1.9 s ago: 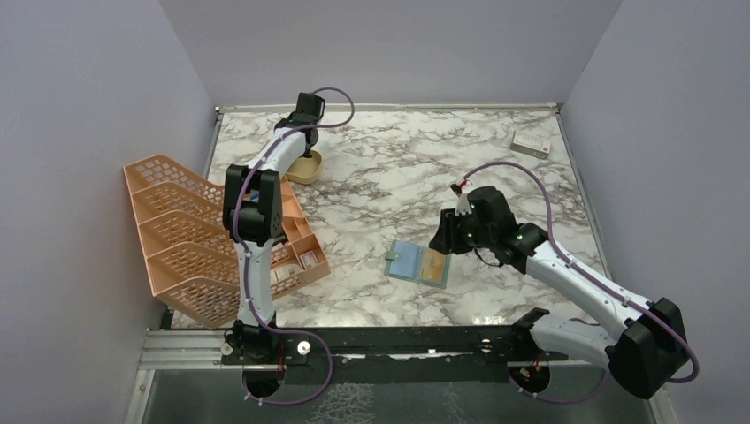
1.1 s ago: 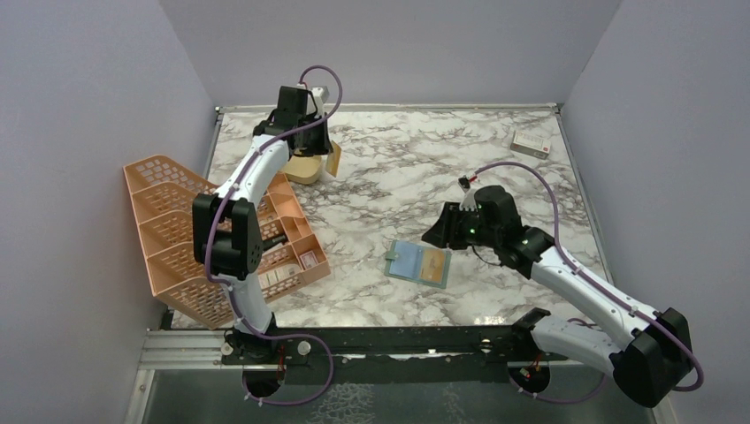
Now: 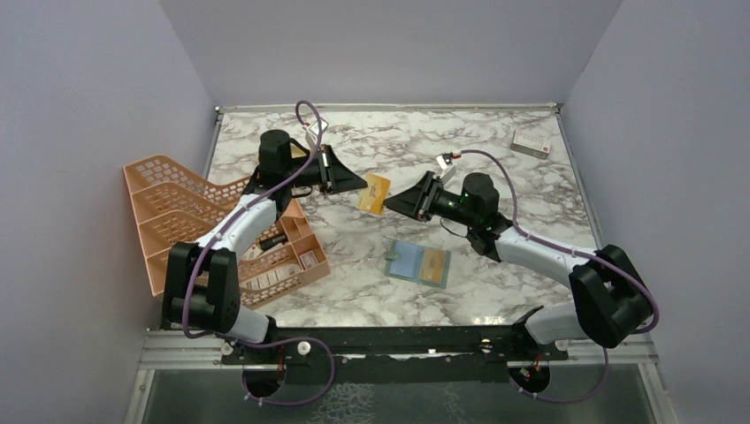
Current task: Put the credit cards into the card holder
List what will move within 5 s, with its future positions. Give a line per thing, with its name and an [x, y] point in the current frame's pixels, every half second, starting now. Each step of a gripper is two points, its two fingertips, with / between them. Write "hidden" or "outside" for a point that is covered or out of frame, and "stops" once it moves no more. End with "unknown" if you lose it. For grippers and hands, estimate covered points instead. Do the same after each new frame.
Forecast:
gold credit card with black stripe: [374, 194] [376, 198] [378, 200] [388, 208] [399, 216] [403, 220] [404, 218] [405, 216] [408, 221] [418, 241] [426, 258]
gold credit card: hidden hidden hidden [349, 160] [313, 160] [278, 157] [278, 156] [279, 157] [278, 158] hidden hidden
robot's left gripper: [367, 183]/[367, 183] [371, 187]/[371, 187] [371, 187]/[371, 187] [362, 170]/[362, 170] [311, 145]/[311, 145] [279, 143]/[279, 143] [280, 146]/[280, 146] [274, 148]/[277, 149] [272, 140]/[285, 142] [310, 162]/[319, 162] [367, 216]/[372, 217]
robot's right gripper: [384, 203]/[387, 205] [383, 204]/[385, 206] [387, 208]/[387, 209] [394, 215]/[394, 215] [405, 224]/[405, 224] [408, 227]/[409, 227] [409, 224]/[410, 224] [409, 222]/[410, 222] [412, 227]/[413, 227] [426, 253]/[427, 253] [429, 264]/[430, 265]

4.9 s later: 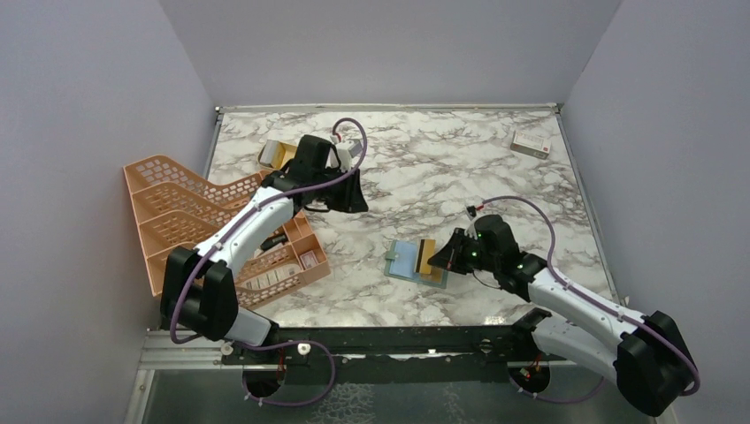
robot's left gripper: [362, 206]/[367, 207] [383, 248]/[388, 250] [384, 260]/[389, 261] [386, 261]/[389, 261] [389, 262]/[391, 262] [390, 262]/[392, 262] [391, 262]/[392, 262] [392, 263]/[393, 263] [395, 265]/[396, 265] [398, 269]/[399, 270] [400, 272]/[401, 272]

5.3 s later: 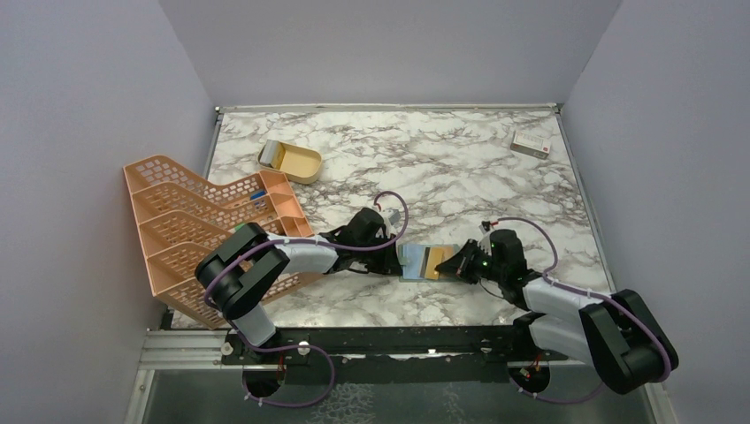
robot's left gripper: [400, 272]/[402, 272] [400, 272]/[402, 272] [401, 272]/[403, 272] [402, 271]/[403, 272] [397, 271]/[399, 271] [400, 269]/[407, 272] [405, 264]/[413, 268] [389, 255]/[397, 258] [409, 251]/[417, 254] [407, 261]/[416, 263] [408, 261]/[417, 264]

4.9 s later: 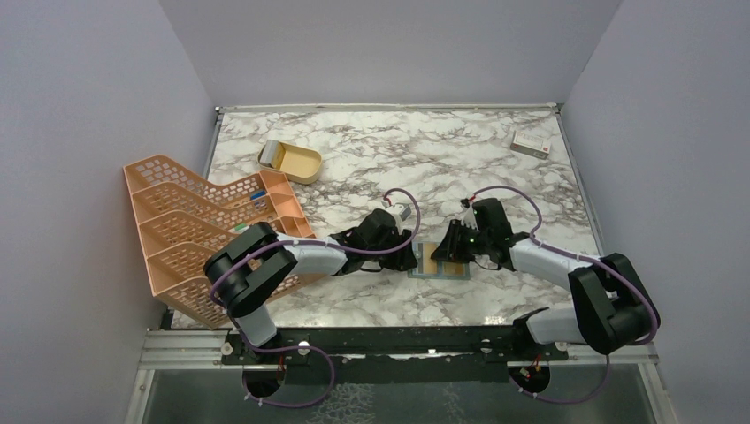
robot's left gripper: [408, 261]/[417, 264] [408, 259]/[414, 260] [406, 257]/[417, 261] [405, 260]/[417, 264] [408, 256]/[420, 260] [411, 254]/[421, 258] [411, 254]/[419, 257] [412, 255]/[420, 258] [403, 253]/[412, 256] [396, 251]/[406, 254] [397, 252]/[404, 254]
robot's right gripper: [432, 256]/[437, 257] [431, 259]/[439, 260] [444, 253]/[459, 257] [445, 251]/[469, 257] [450, 246]/[478, 256] [448, 250]/[475, 259] [443, 248]/[466, 258] [432, 245]/[451, 255] [441, 252]/[450, 256] [453, 252]/[456, 252] [452, 247]/[461, 249]

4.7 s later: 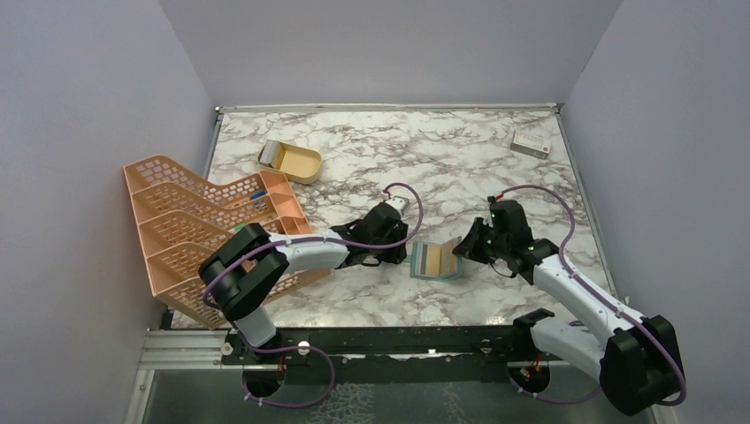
robot's left gripper: [396, 252]/[405, 255] [397, 252]/[404, 255] [397, 253]/[404, 255] [400, 254]/[407, 256] [405, 262]/[411, 264] [395, 246]/[401, 246] [404, 250]/[407, 250] [404, 251]/[407, 251] [404, 251]/[407, 251] [416, 221]/[421, 222] [415, 236]/[419, 237]
robot's right gripper: [456, 250]/[458, 251] [447, 246]/[457, 249] [435, 251]/[442, 254] [430, 255]/[439, 259] [433, 256]/[438, 257] [427, 255]/[431, 256] [425, 251]/[430, 251] [413, 249]/[418, 250] stops

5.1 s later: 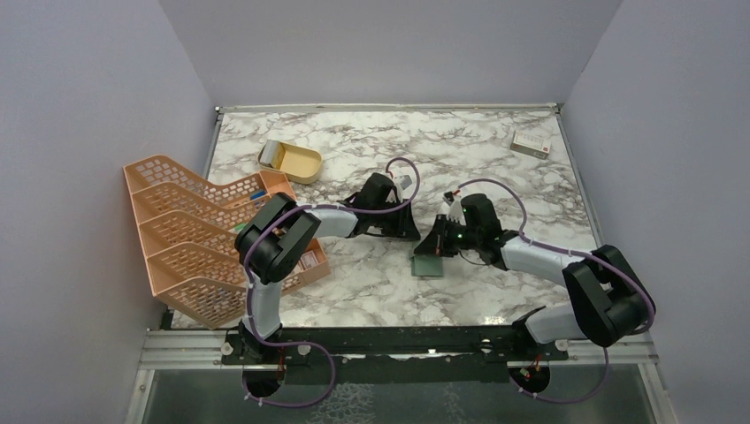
robot's left gripper: [415, 236]/[419, 237] [414, 236]/[419, 236] [412, 237]/[417, 238] [423, 242]/[428, 242] [422, 244]/[427, 245] [422, 244]/[427, 244] [421, 242]/[426, 243] [420, 242]/[423, 242] [426, 254]/[426, 254] stops
robot's right gripper: [415, 251]/[416, 251] [426, 253]/[427, 254] [430, 257]/[431, 258] stops

